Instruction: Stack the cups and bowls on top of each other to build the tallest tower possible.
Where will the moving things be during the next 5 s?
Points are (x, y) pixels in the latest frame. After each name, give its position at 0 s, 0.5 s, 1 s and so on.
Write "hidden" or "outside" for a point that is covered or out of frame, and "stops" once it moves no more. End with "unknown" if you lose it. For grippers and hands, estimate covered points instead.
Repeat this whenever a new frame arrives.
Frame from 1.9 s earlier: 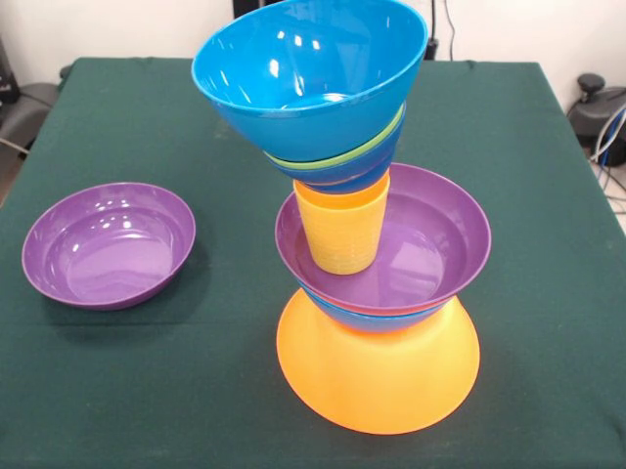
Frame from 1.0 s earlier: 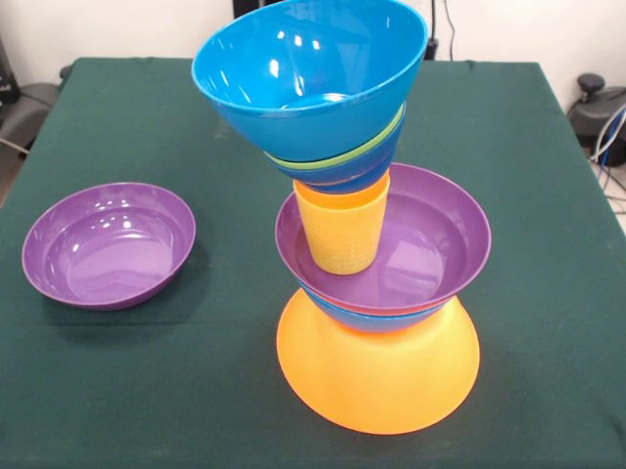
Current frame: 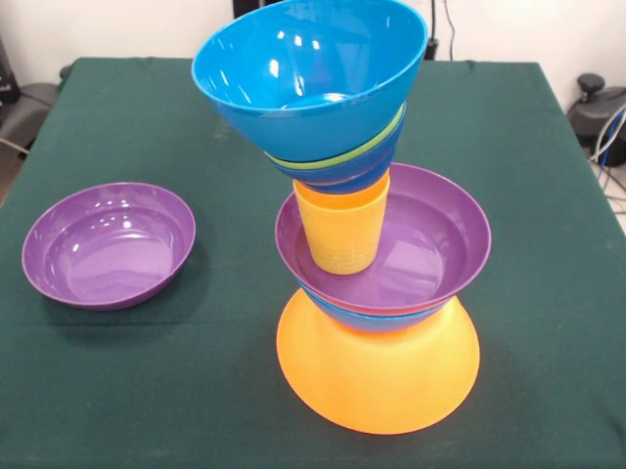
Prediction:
pink plastic tray: hidden (54, 1) (61, 9) (100, 42) (135, 66) (126, 63) (52, 21) hidden (7, 1) hidden hidden

